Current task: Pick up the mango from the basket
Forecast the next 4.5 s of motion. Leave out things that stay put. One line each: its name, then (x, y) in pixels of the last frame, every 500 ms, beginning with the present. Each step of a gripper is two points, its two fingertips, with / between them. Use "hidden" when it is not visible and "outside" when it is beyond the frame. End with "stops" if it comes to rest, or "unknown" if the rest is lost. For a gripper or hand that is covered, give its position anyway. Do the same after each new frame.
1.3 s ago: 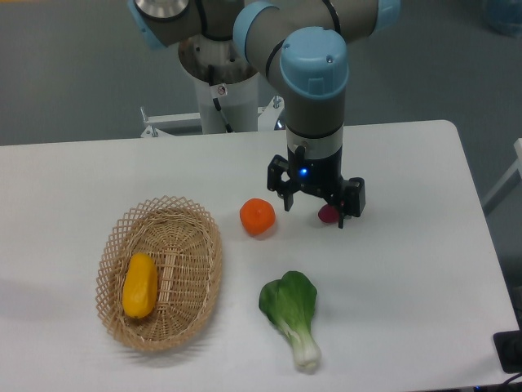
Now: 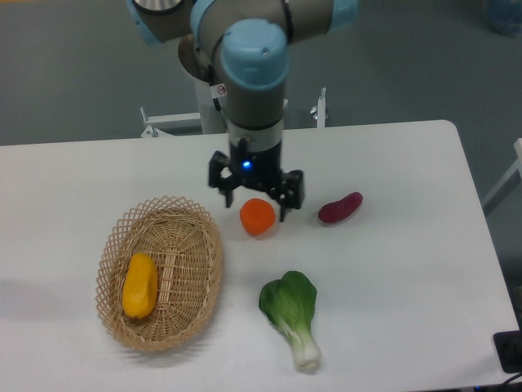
yellow mango: (140, 285) (140, 285) (140, 285) (140, 285) (140, 285) (140, 285) (141, 284) (164, 275) (242, 252) (329, 232)
gripper: (280, 216)/(231, 203) (227, 255)/(181, 244) (191, 278)/(145, 271) (171, 288)/(127, 279) (162, 296)/(118, 288) (157, 300)/(121, 293) (148, 298)/(128, 294) (161, 291)/(139, 288) (250, 259)/(227, 256) (352, 240)/(328, 236)

